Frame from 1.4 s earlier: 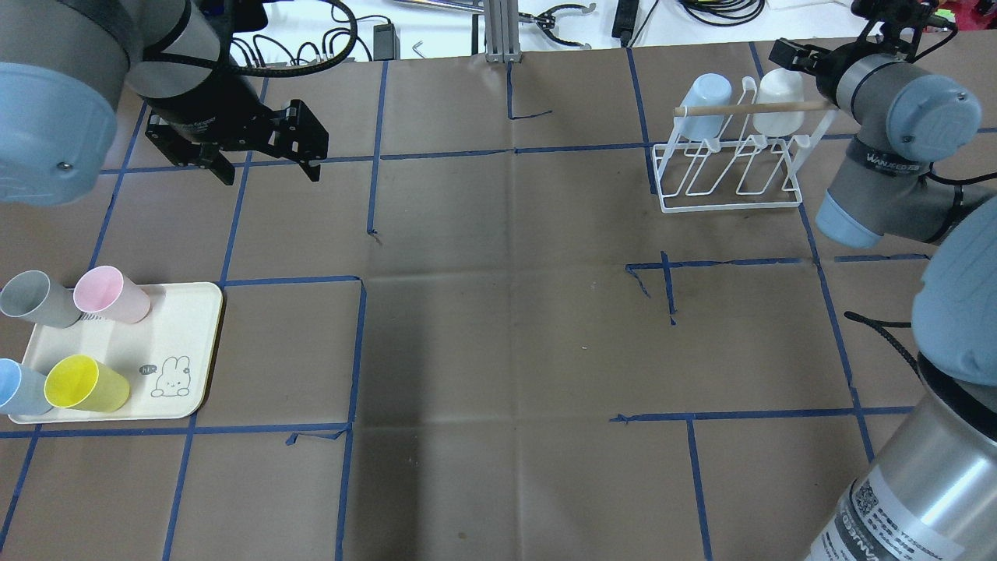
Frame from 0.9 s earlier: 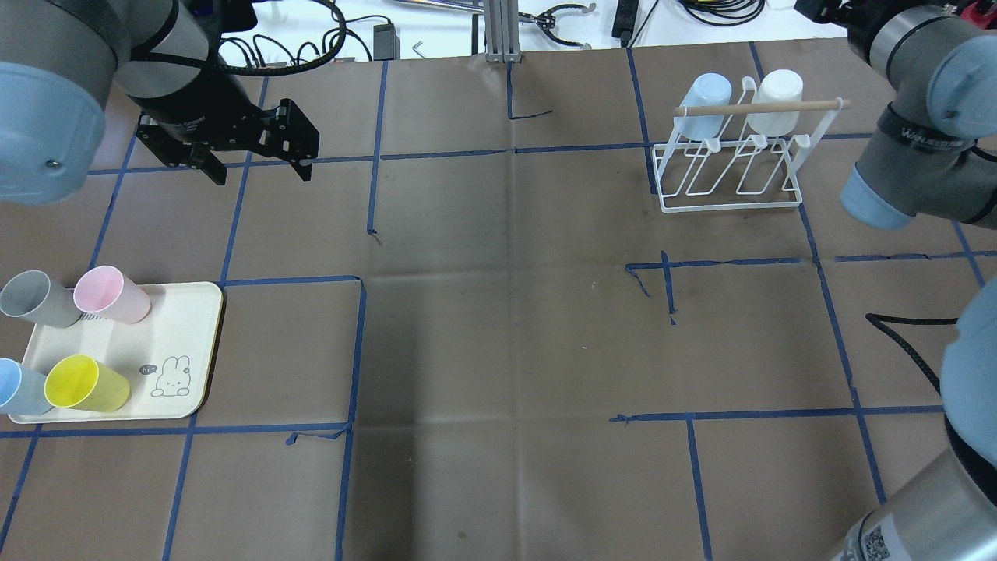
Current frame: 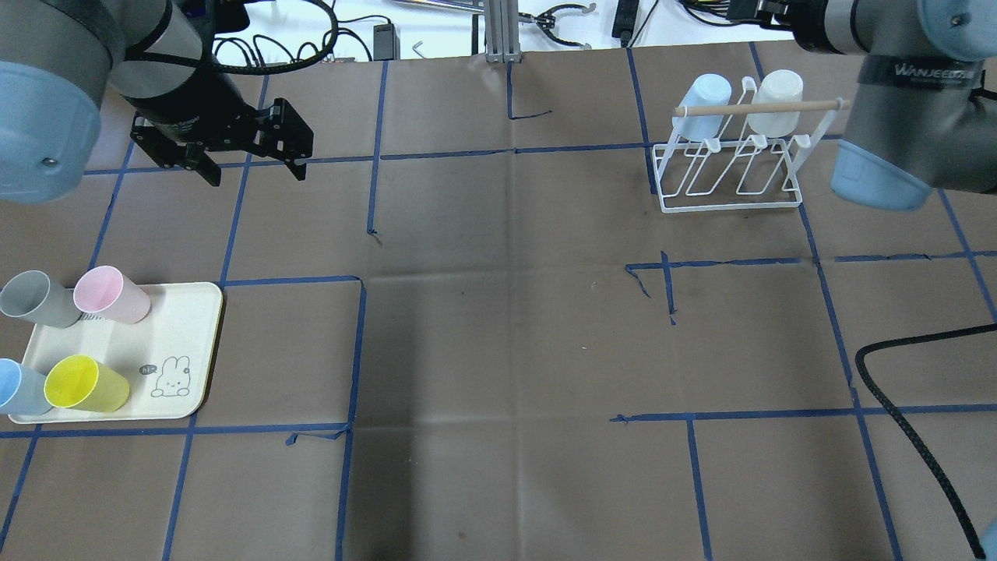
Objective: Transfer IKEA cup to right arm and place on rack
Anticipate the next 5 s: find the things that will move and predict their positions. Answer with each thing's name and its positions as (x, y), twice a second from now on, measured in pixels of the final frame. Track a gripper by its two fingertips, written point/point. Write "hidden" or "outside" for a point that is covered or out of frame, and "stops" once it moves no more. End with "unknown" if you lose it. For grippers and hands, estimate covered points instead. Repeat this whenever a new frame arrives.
robot's right gripper: (736, 16)/(800, 29) (693, 102)/(758, 113) (671, 169)/(741, 178) (694, 201)/(775, 208) (702, 213)/(787, 219) (700, 215)/(785, 220) (690, 220)/(774, 223) stops

